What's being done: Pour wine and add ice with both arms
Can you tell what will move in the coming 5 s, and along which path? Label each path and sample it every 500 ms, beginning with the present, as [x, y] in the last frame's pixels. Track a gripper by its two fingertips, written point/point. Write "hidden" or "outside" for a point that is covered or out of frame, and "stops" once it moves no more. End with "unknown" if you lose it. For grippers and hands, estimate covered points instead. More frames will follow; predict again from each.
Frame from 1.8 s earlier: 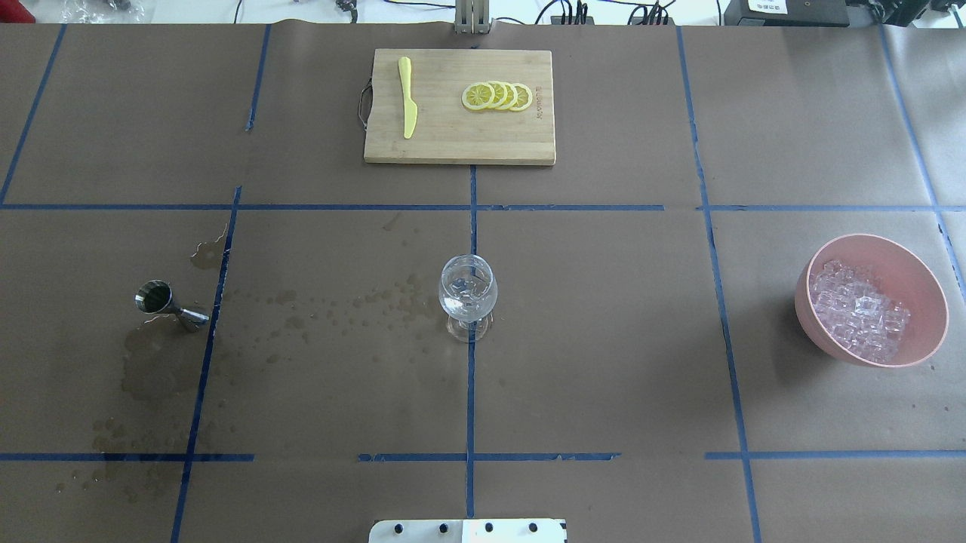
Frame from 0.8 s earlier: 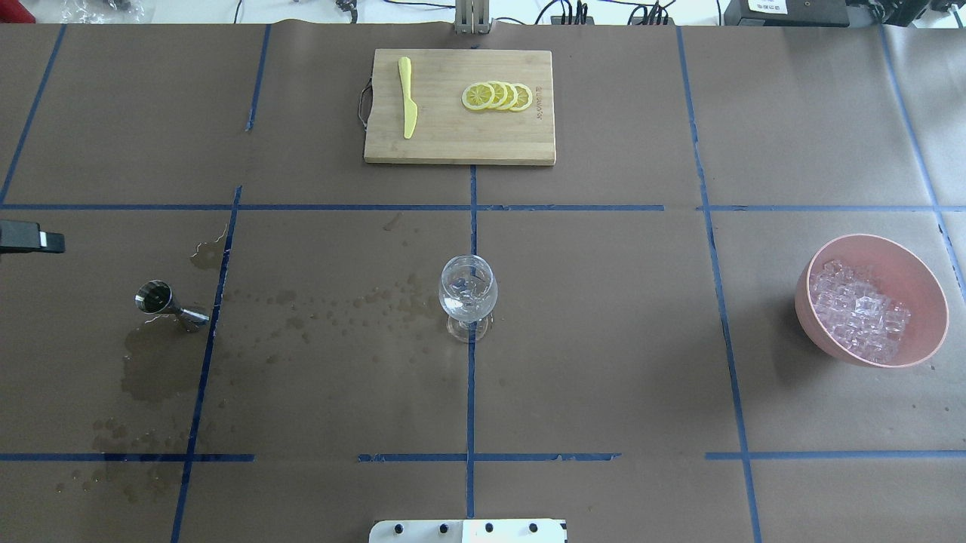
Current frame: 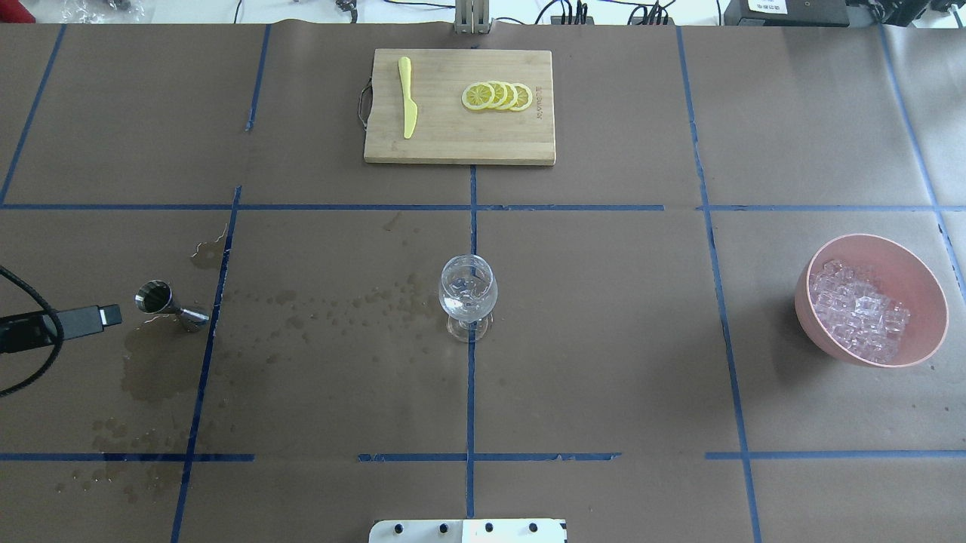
robot's left gripper: [57, 323]/[118, 315] [93, 374]/[157, 360] [108, 368]/[171, 354] [135, 352]/[194, 342] [134, 344]/[193, 334] [141, 334]/[200, 325] [140, 305]/[197, 294] [161, 297]/[209, 287] [164, 293]/[202, 285] [165, 294]/[200, 287] [171, 292]/[194, 288]

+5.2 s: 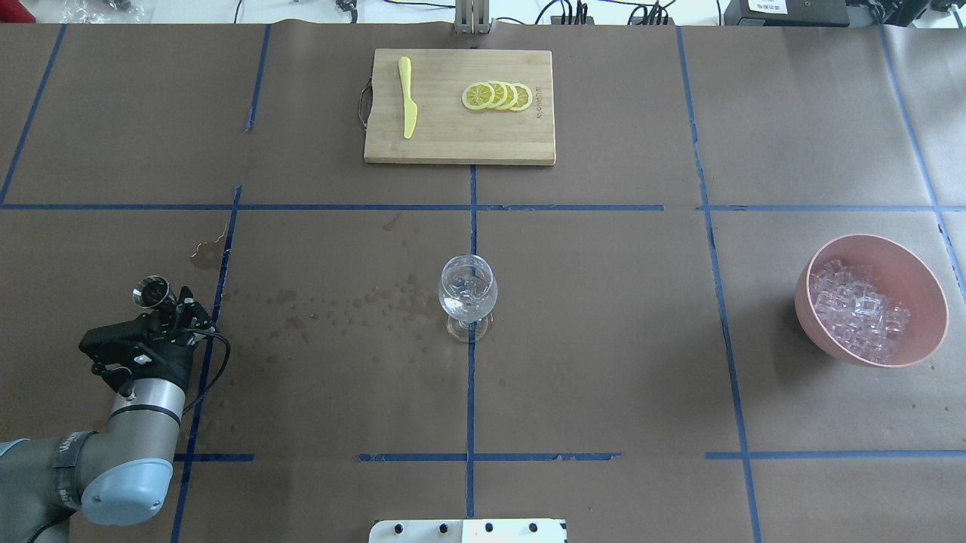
steel jigger: [171, 303] [170, 292] [179, 270] [212, 239] [261, 221] [335, 209] [370, 214] [386, 224] [400, 242] [417, 257] [419, 258]
robot's left gripper: [175, 290]/[188, 287] [180, 281]/[193, 278] [191, 255]/[204, 252] [226, 220]/[240, 218] [286, 193]/[301, 193] [347, 193]/[363, 195] [372, 203]/[387, 206] [383, 207]/[398, 212] [396, 226]/[411, 232] [415, 241]/[430, 249] [417, 237]/[430, 246]
robot's right gripper: outside outside outside outside outside outside outside [964, 237]/outside [947, 244]/outside stops

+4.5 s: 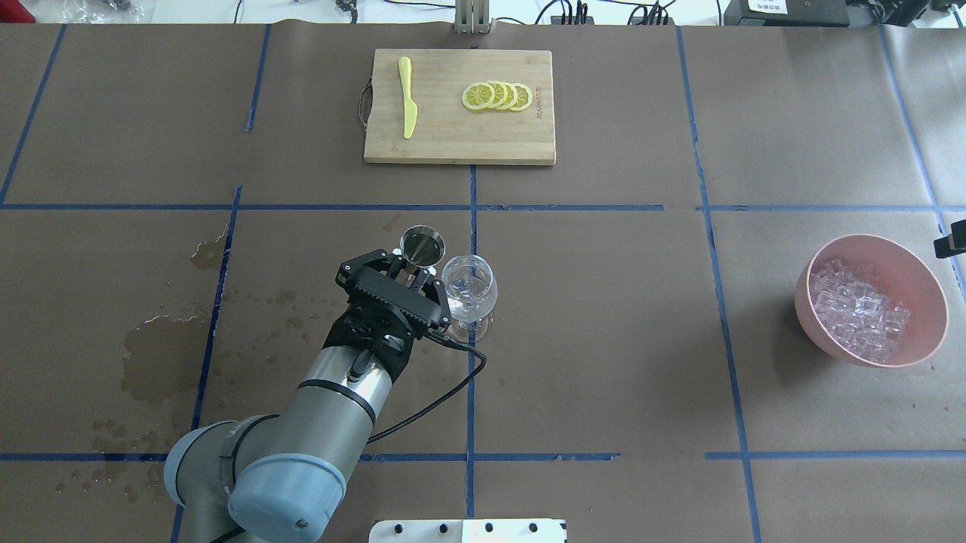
steel jigger: [418, 258] [419, 257] [416, 253] [412, 246] [407, 239] [401, 234] [398, 232] [394, 230] [395, 232] [404, 243] [404, 247]
robot's left gripper: [416, 241]/[430, 249] [417, 236]/[430, 246] [413, 227]/[424, 238] [407, 215]/[416, 226] [405, 207]/[413, 219] [398, 202]/[404, 214] [390, 195]/[395, 207] [390, 196]/[393, 208] [395, 198]/[398, 210] [406, 213]/[410, 225] [407, 218]/[414, 229]

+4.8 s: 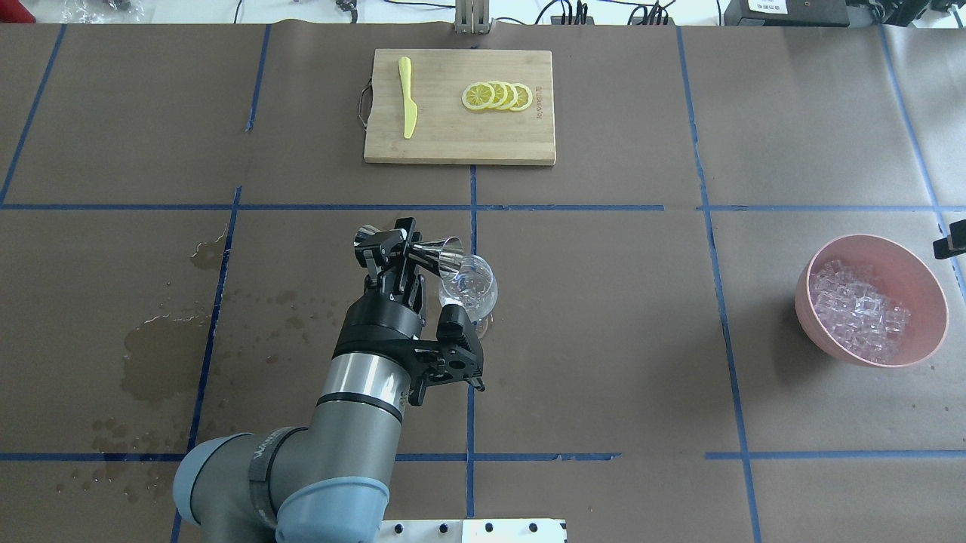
steel jigger: [411, 252] [393, 238] [375, 223] [334, 214] [286, 207] [240, 208] [227, 210] stops
robot's left gripper: [408, 218]/[413, 230] [394, 213]/[404, 224] [373, 197]/[387, 207] [320, 180]/[335, 189] [274, 183]/[289, 191] [240, 189]/[255, 196] [234, 190]/[249, 197] stops
robot's right gripper: [944, 246]/outside [943, 243]/outside [942, 238]/outside [920, 246]/outside [882, 257]/[946, 252] [867, 274]/[931, 270] [861, 287]/[922, 288] [850, 304]/[909, 305] [849, 305]/[898, 306] [850, 304]/[891, 305] [858, 303]/[880, 304]

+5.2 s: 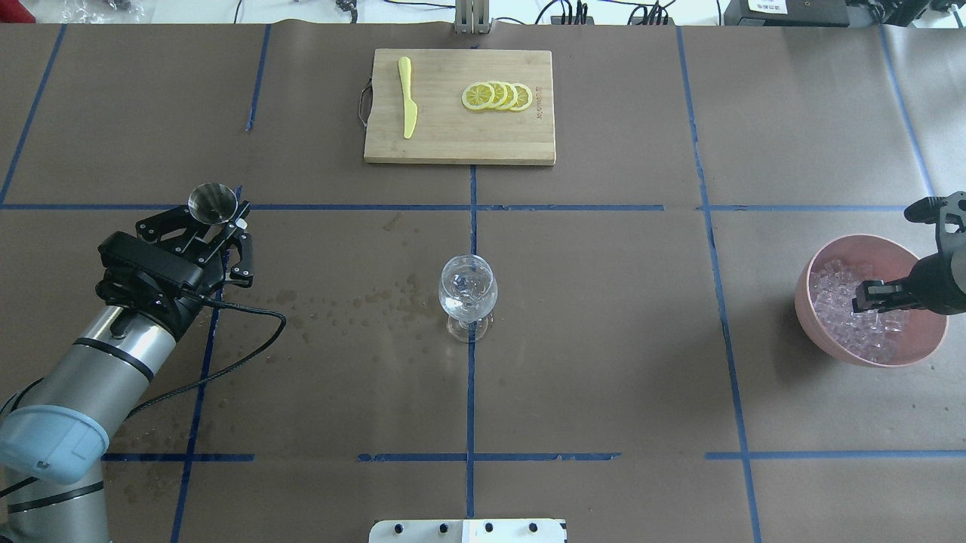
steel jigger: [225, 213] [223, 217] [208, 224] [186, 246] [164, 281] [157, 301] [160, 309] [168, 311] [174, 313] stops
clear ice cube: [859, 309] [865, 295] [865, 281] [853, 265] [834, 242] [820, 228] [814, 222] stops
robot's left gripper: [232, 194]/[247, 202] [233, 200]/[248, 207] [214, 210]/[228, 215] [172, 230]/[185, 233] [171, 264]/[184, 267] [173, 287]/[185, 289] [175, 290]/[188, 292] [185, 292]/[198, 294] [184, 292]/[201, 295] [175, 290]/[203, 296] [160, 295]/[215, 306]
robot's right gripper: [861, 301]/[882, 301] [868, 284]/[889, 285] [866, 269]/[887, 270] [855, 255]/[875, 256] [832, 229]/[851, 229] [818, 215]/[837, 215] [812, 210]/[830, 211] stops

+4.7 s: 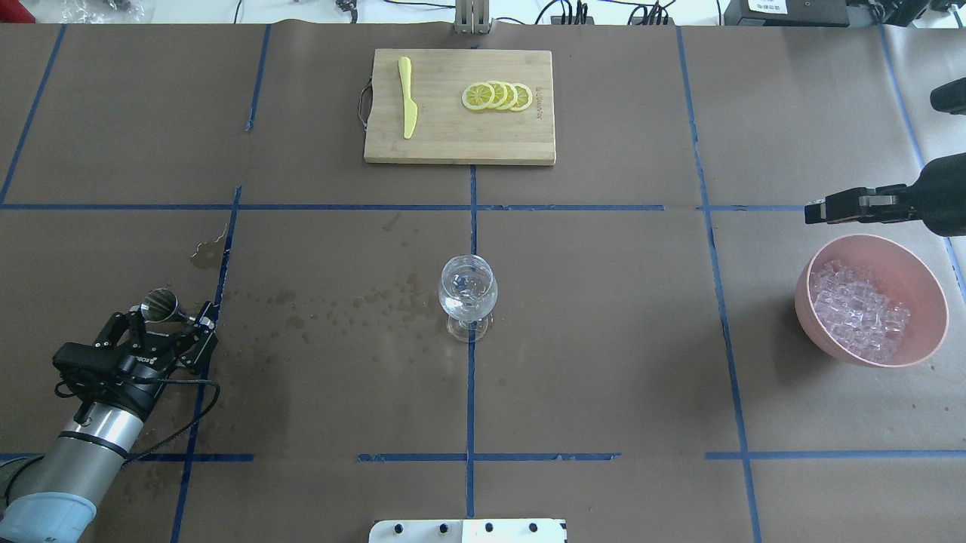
clear ice cube: [812, 222] [812, 221] [812, 222] [812, 224] [802, 223] [762, 220] [706, 218] [638, 213] [569, 207] [513, 208] [479, 243]
robot's left gripper: [164, 291]/[210, 300] [165, 298]/[220, 309] [161, 306]/[214, 320] [144, 314]/[198, 332] [131, 333]/[185, 356] [124, 362]/[174, 388] [104, 396]/[150, 426] [96, 423]/[143, 452] [83, 434]/[132, 461] [76, 450]/[126, 475] [74, 451]/[123, 477]
robot's right gripper: [810, 209]/[829, 209] [809, 208]/[828, 208] [810, 210]/[828, 210] [809, 213]/[828, 213] [806, 212]/[824, 212] [757, 207]/[774, 209] [695, 204]/[711, 207] [623, 198]/[641, 202] [553, 195]/[572, 199] [499, 194]/[520, 199] [470, 232]/[492, 236]

